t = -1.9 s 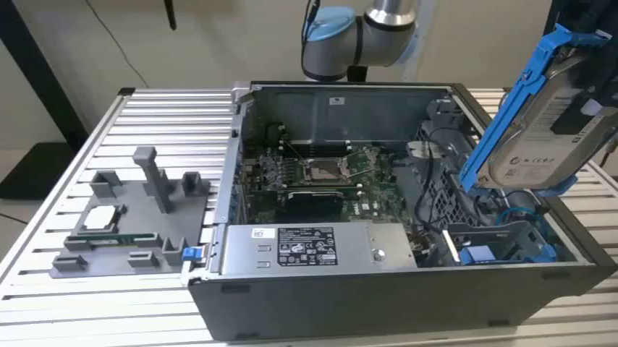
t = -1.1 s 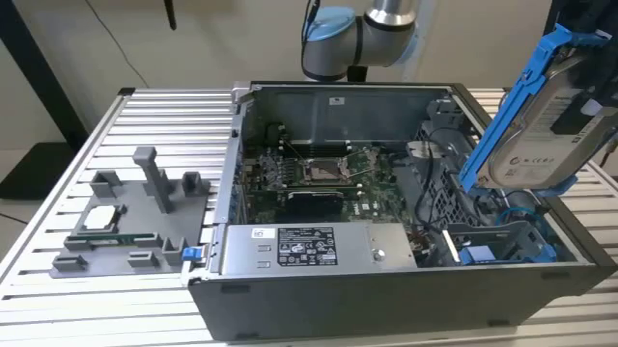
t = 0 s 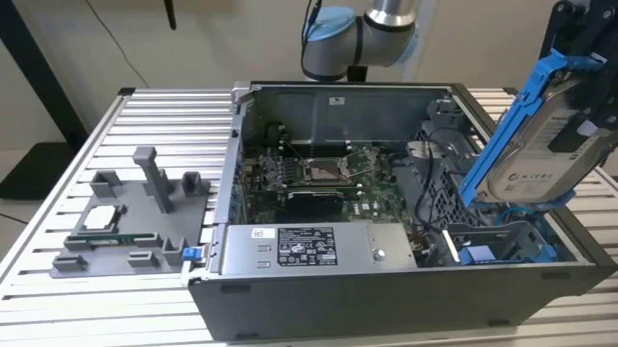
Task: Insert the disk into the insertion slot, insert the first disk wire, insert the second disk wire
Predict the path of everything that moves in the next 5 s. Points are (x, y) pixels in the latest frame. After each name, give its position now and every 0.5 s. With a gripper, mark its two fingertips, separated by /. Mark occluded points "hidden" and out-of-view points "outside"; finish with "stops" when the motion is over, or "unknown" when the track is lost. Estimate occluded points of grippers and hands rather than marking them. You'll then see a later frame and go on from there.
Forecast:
hard disk in blue caddy: (554, 137) (552, 147) (550, 158) (548, 164) (545, 171) (543, 176) (539, 178) (535, 183) (532, 188) (528, 194) (526, 196)
gripper: (550, 139)/(550, 139) (551, 153)/(551, 153) (549, 162)/(549, 162) (547, 169)/(547, 169) (546, 174)/(546, 174) (541, 177)/(541, 177) (537, 179)/(537, 179) (533, 182)/(533, 182) (529, 188)/(529, 188) (527, 191)/(527, 191) (524, 195)/(524, 195)

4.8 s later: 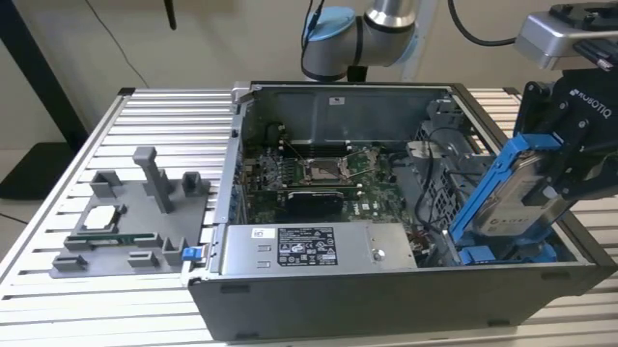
hard disk in blue caddy: (526, 196) (524, 198) (519, 203) (515, 207) (497, 232) (479, 257) (475, 262) stops
gripper: (525, 193)/(525, 193) (522, 196)/(522, 196) (518, 201)/(518, 201) (514, 206)/(514, 206) (509, 210)/(509, 210) (496, 175)/(536, 236) (504, 163)/(546, 224) (505, 156)/(548, 217) (494, 149)/(533, 206) stops

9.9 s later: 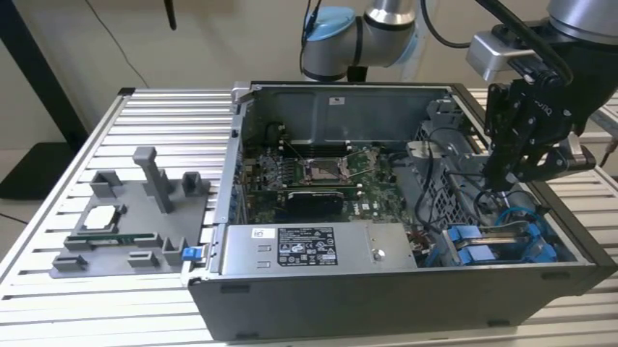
black disk wire: (472, 175) (473, 177) (474, 178) (474, 179) (475, 180) (478, 184) stops
gripper: (481, 149)/(519, 203) (494, 181)/(494, 181) (494, 182)/(494, 182) (496, 185)/(496, 185) (504, 193)/(504, 193) (511, 205)/(511, 205) (514, 212)/(514, 212) stops

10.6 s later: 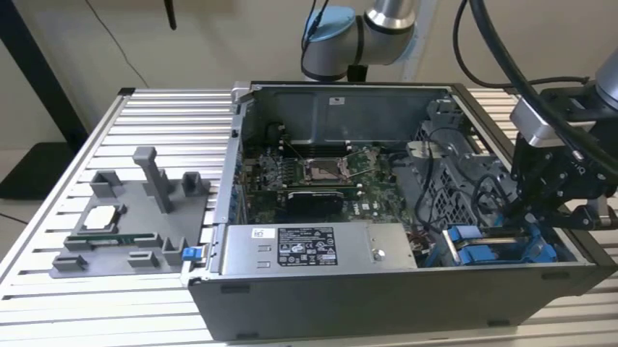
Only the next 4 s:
gripper: (513, 220)/(513, 220) (513, 220)/(513, 220) (513, 221)/(513, 221) (513, 221)/(513, 221) (512, 222)/(512, 222) (512, 222)/(512, 222) (510, 224)/(510, 224) (507, 227)/(507, 227) (503, 188)/(535, 248)

